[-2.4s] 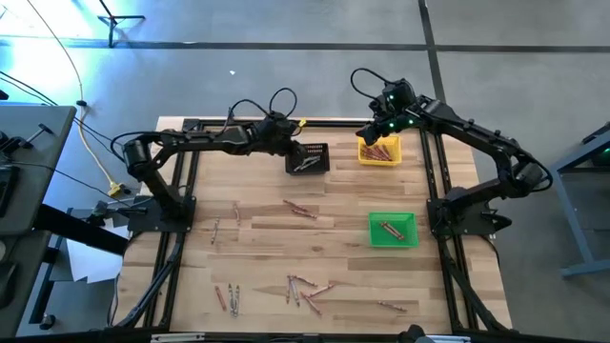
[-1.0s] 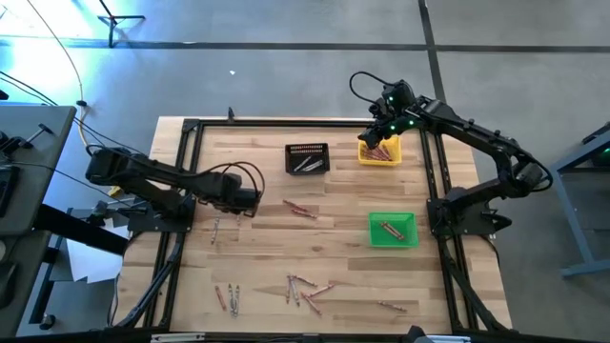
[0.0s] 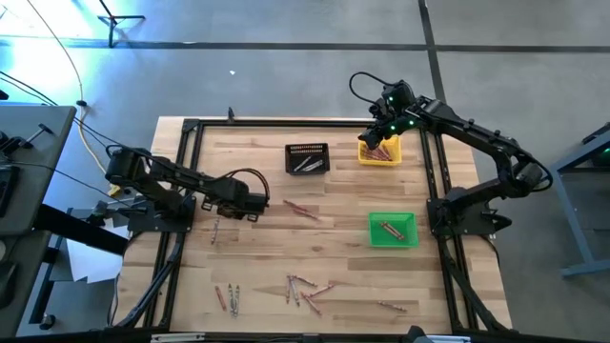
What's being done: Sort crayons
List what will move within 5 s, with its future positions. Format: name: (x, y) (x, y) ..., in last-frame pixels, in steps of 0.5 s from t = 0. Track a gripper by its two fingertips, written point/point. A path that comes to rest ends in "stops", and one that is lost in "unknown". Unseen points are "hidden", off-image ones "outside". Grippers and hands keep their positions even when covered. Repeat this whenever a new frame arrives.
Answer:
orange crayon: (297, 212) (307, 214) (312, 209) (316, 206) stops
red crayon: (295, 206) (296, 201) (298, 194) (299, 190) (300, 186) stops
red crayon: (306, 214) (315, 214) (318, 210) (322, 206) stops
robot's left gripper: (231, 212)/(234, 213) (240, 210)/(244, 211) (237, 218)/(245, 221) (229, 228)/(239, 230) (209, 230)/(219, 231) (211, 233)/(221, 234) (215, 232)/(216, 232) (241, 199)/(241, 199) (283, 143)/(283, 143) (308, 146)/(308, 146) (302, 151)/(303, 153)

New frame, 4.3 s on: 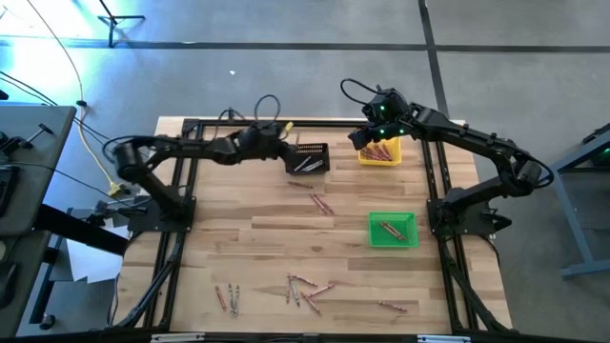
robot's left gripper: (297, 148)/(297, 148) (305, 149)/(306, 149) (302, 150)/(306, 153) (298, 153)/(300, 155) (254, 146)/(257, 150) (244, 141)/(247, 144) (237, 139)/(240, 143) (235, 138)/(238, 142) (233, 139)/(237, 143) stops
robot's right gripper: (349, 137)/(354, 135) (350, 136)/(355, 133) (352, 135)/(356, 131) (347, 154)/(352, 150) (334, 180)/(339, 177) (320, 197)/(325, 193) (324, 205)/(329, 201) (326, 206)/(330, 202) (324, 204)/(329, 200) (326, 207)/(326, 207) (342, 174)/(342, 174)

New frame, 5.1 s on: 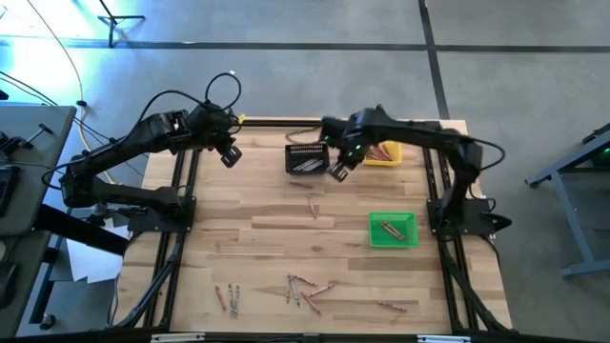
robot's left gripper: (231, 135)/(234, 139) (230, 131)/(234, 134) (222, 138)/(225, 142) (221, 138)/(224, 142) (221, 139)/(225, 143) (220, 141)/(223, 145) (220, 141)/(223, 145) (216, 145)/(219, 149) (221, 141)/(224, 145) (231, 132)/(235, 135) (234, 137)/(238, 139)
robot's right gripper: (347, 166)/(347, 166) (349, 155)/(349, 155) (324, 187)/(324, 187) (315, 203)/(316, 201) (309, 203)/(315, 198) (308, 210)/(314, 206) (311, 211)/(312, 211) (328, 199)/(328, 198) (390, 224)/(390, 223) (397, 230)/(398, 230) (395, 229)/(399, 223)

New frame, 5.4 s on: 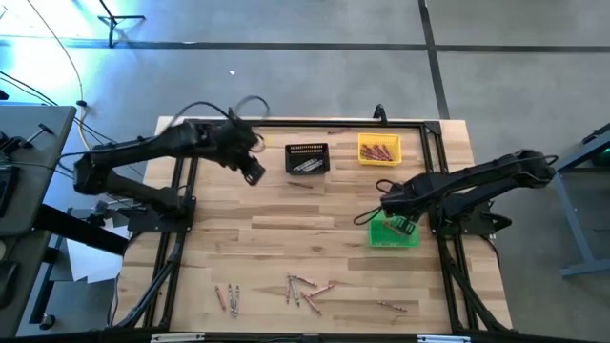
red crayon: (300, 185) (300, 185) (300, 185) (300, 185) (300, 185) (300, 185) (300, 185) (300, 185) (309, 178) (331, 158) (372, 140)
robot's left gripper: (258, 165)/(261, 168) (268, 183)/(271, 187) (266, 182)/(268, 186) (242, 170)/(244, 174) (228, 155)/(231, 159) (216, 144)/(219, 148) (212, 139)/(215, 143) (210, 137)/(214, 141) (210, 137)/(213, 141) (209, 138)/(212, 142) (223, 121)/(227, 124)
robot's right gripper: (411, 212)/(414, 205) (404, 198)/(408, 191) (341, 186)/(345, 181) (306, 194)/(309, 189) (301, 195)/(303, 189) (304, 188)/(306, 182) (304, 189)/(306, 184) (305, 189)/(305, 188) (302, 185)/(302, 185) (340, 160)/(340, 159) (375, 141)/(375, 140)

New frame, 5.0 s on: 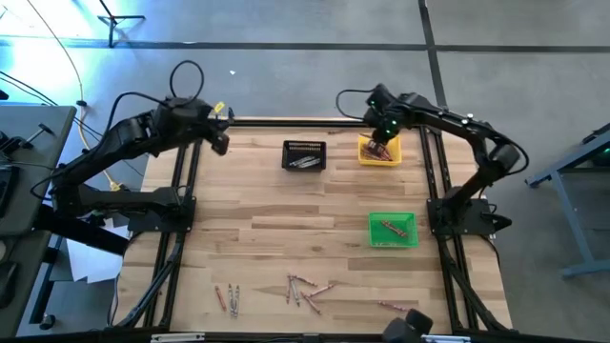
robot's left gripper: (223, 121)/(227, 124) (246, 89)/(250, 92) (253, 90)/(257, 92) (239, 92)/(243, 94) (231, 100)/(236, 103) (228, 106)/(233, 109) (225, 106)/(230, 109) stops
robot's right gripper: (375, 141)/(375, 140) (382, 144)/(383, 143) (385, 147)/(388, 143) (355, 123)/(356, 117) (339, 127)/(338, 121) (337, 133)/(337, 127) (334, 131)/(334, 126) (335, 131)/(335, 126) (334, 136)/(335, 131) (337, 140)/(337, 136) (337, 139)/(337, 139)

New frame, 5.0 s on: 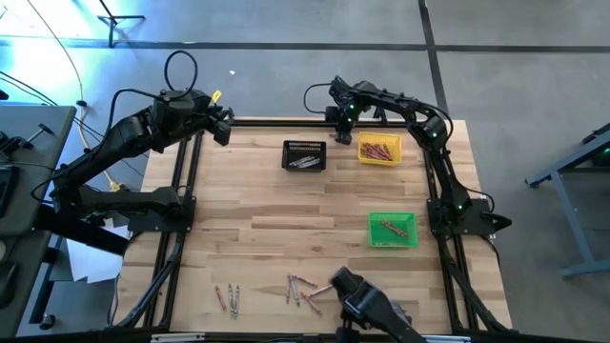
red crayon: (341, 134) (345, 120) hidden hidden (376, 150) stops
robot's left gripper: (223, 108)/(227, 111) (222, 109)/(226, 112) (219, 108)/(223, 111) (211, 98)/(216, 101) (207, 91)/(212, 94) (224, 101)/(228, 104) (259, 134)/(263, 137) (268, 151)/(271, 156) (264, 161)/(266, 165) (266, 171)/(268, 176) (272, 178)/(274, 183)
robot's right gripper: (337, 139)/(337, 139) (342, 122)/(342, 122) (361, 126)/(361, 126) (375, 153)/(376, 153) (375, 153)/(379, 151) (380, 144)/(384, 143) (391, 199)/(395, 196) (390, 250)/(394, 248) (383, 307)/(388, 304) (395, 309)/(397, 304) (394, 307)/(396, 301)

